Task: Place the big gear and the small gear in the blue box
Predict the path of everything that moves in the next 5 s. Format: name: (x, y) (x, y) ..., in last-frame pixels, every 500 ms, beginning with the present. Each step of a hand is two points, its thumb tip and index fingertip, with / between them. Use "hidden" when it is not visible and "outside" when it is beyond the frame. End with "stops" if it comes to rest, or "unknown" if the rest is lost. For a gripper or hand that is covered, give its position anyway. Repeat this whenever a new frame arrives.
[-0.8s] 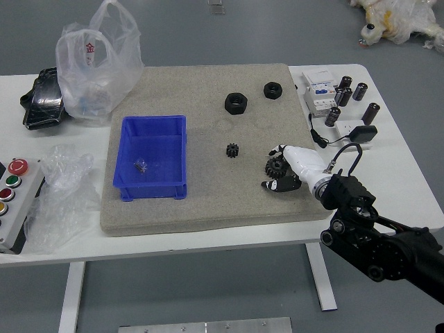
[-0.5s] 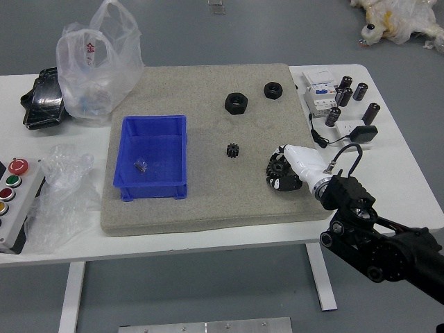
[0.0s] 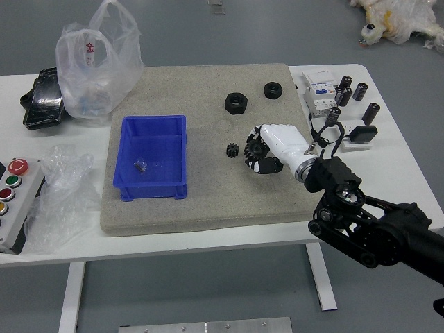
big black gear: (257, 149) (180, 142) (160, 155) (157, 167) (161, 181) stops
small black gear: (232, 150) hidden hidden hidden hidden hidden (232, 150) (234, 152) (233, 151) (216, 142) (160, 152)
white and black robot hand: (246, 160)/(248, 140) (175, 155)/(169, 133) (156, 167)/(146, 144) (153, 181)/(145, 159) (160, 170)/(150, 146) (196, 154)/(193, 128) (216, 165)/(219, 135) (233, 164)/(231, 144) (239, 158)/(231, 144) (224, 150)/(213, 134) (171, 159)/(155, 144)

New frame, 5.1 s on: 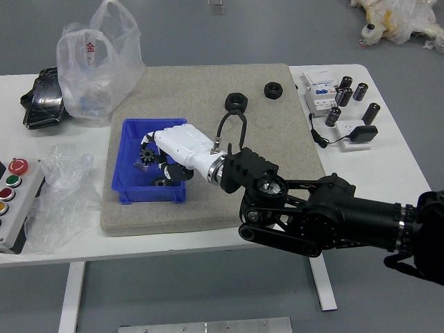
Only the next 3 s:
small black gear: (147, 155) (147, 180) (133, 164) stops
white and black robot hand: (159, 162)/(142, 147) (154, 171)/(142, 152) (175, 150)/(163, 121) (235, 97)/(231, 71) (322, 72)/(324, 50) (385, 71)/(389, 53) (416, 76)/(423, 60)

